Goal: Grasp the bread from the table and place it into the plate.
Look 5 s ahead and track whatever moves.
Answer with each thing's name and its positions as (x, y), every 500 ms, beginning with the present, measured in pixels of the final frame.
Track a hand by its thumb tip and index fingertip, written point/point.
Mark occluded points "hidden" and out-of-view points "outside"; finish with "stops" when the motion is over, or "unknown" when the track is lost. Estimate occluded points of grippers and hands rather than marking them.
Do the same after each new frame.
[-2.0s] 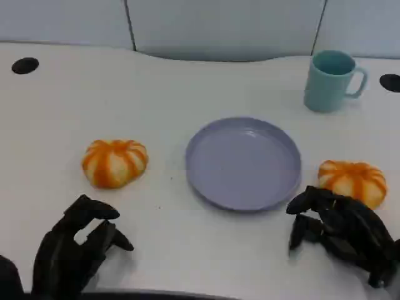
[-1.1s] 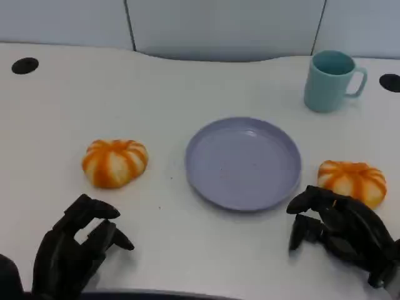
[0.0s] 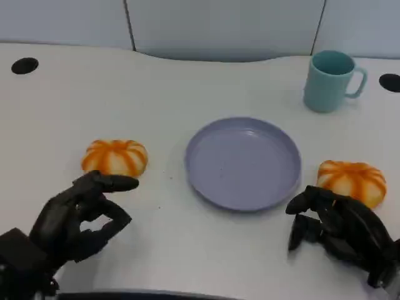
orange-striped bread roll: (115, 163) (115, 163) (115, 163) (115, 163) (115, 163) (115, 163) (116, 163) (117, 163) (117, 168) (117, 169) (126, 151)
left robot hand: (129, 219)/(137, 183) (132, 208)/(139, 147) (119, 196)/(131, 124) (117, 188)/(126, 118) (119, 185)/(125, 122) (122, 188)/(127, 129) (125, 191)/(128, 136) (127, 195)/(129, 144) (125, 193)/(130, 152) (123, 193)/(128, 155) (132, 176)/(131, 141)

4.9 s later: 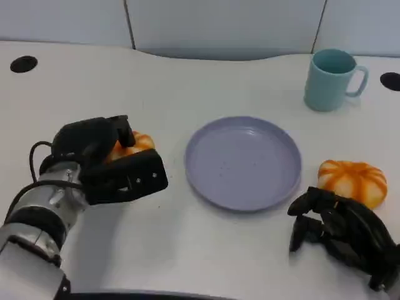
orange-striped bread roll: (124, 155) (139, 125) (173, 121) (209, 128) (229, 145) (236, 153) (239, 163) stops
left robot hand: (130, 179)/(129, 145) (142, 152)/(144, 118) (172, 148)/(178, 115) (205, 156)/(214, 122) (223, 173)/(235, 138) (229, 181)/(244, 142) (228, 185)/(251, 126) (222, 178)/(245, 100) (218, 165)/(221, 98) (179, 160)/(176, 118) (160, 194)/(149, 162)
right robot hand: (292, 251)/(289, 214) (292, 250)/(289, 213) (290, 248)/(287, 211) (290, 247)/(286, 209) (287, 246)/(284, 209) (283, 247)/(282, 209) (283, 249)/(280, 210) (284, 250)/(280, 211) stops

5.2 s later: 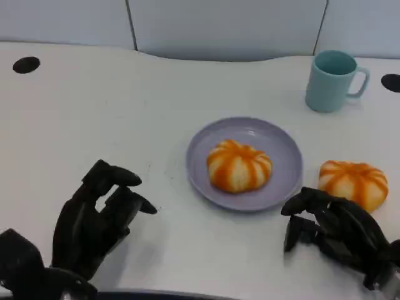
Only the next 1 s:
left robot hand: (156, 211)/(140, 182) (147, 238)/(127, 208) (142, 248)/(123, 219)

